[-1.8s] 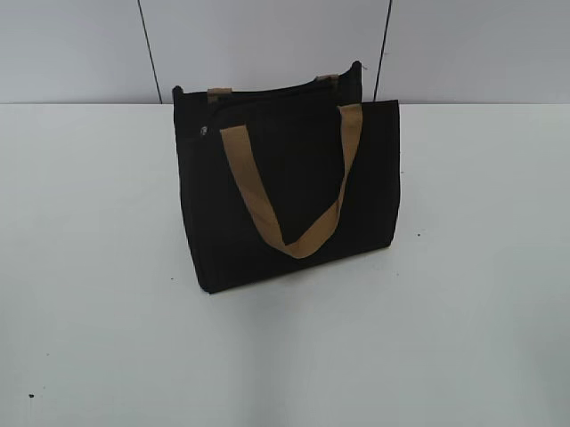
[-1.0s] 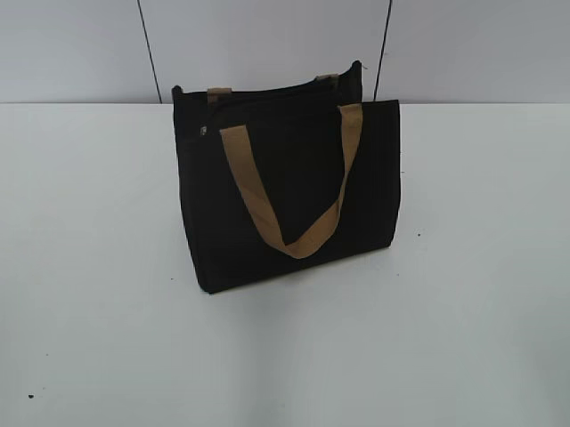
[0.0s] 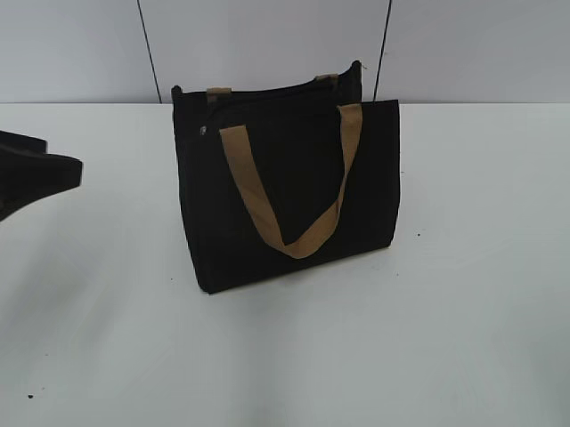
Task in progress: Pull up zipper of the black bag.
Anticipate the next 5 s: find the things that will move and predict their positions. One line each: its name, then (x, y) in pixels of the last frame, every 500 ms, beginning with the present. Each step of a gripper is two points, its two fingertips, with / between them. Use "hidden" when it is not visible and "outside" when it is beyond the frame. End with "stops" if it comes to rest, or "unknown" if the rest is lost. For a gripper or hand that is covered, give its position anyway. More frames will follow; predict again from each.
robot's left gripper: (39, 143)/(71, 163) (123, 181)/(140, 205) (170, 179)/(181, 199) (200, 181)/(209, 202) (202, 184)/(211, 204) (206, 191)/(208, 194) (202, 173)/(204, 174) (199, 164)/(200, 166) (199, 157)/(199, 159) stops
robot's right gripper: outside outside outside outside outside outside outside outside (388, 3)/outside (189, 31)/outside (145, 100)/(140, 73)

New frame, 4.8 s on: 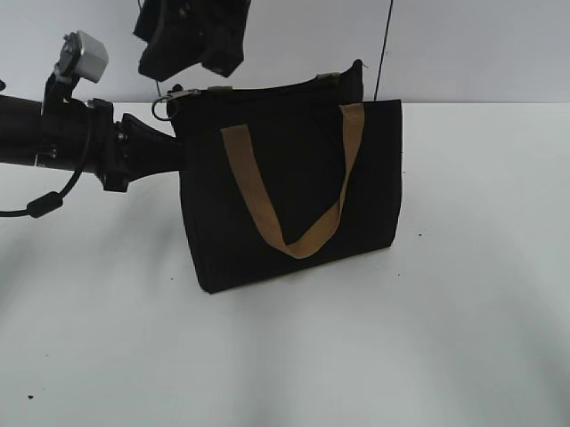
robot's left gripper: (199, 157)/(199, 159) (199, 157)/(199, 159) (198, 155)/(199, 157) (196, 154)/(197, 156) (192, 160)/(193, 161) (183, 173)/(184, 175) (172, 176)/(173, 178) (128, 169)/(129, 170) (127, 168)/(128, 169) (124, 161)/(129, 167) (92, 119)/(118, 133)
robot's right gripper: (150, 74)/(145, 44) (142, 107)/(138, 81) (157, 117)/(153, 95) (151, 108)/(151, 104) (157, 102)/(158, 99) (144, 73)/(144, 73) (179, 77)/(179, 77) (236, 78)/(236, 78) (331, 79)/(331, 79) (331, 62)/(346, 50) (340, 36)/(364, 22)

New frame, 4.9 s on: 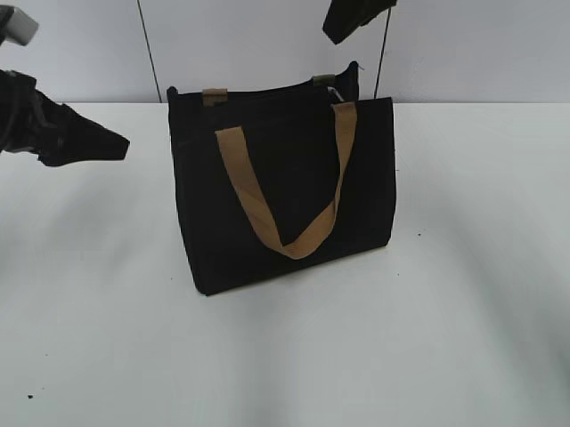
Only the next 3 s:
robot's left gripper: (110, 133)/(132, 148) outside/(36, 122) outside outside outside stops
robot's right gripper: (332, 44)/(353, 29) outside outside outside outside stops

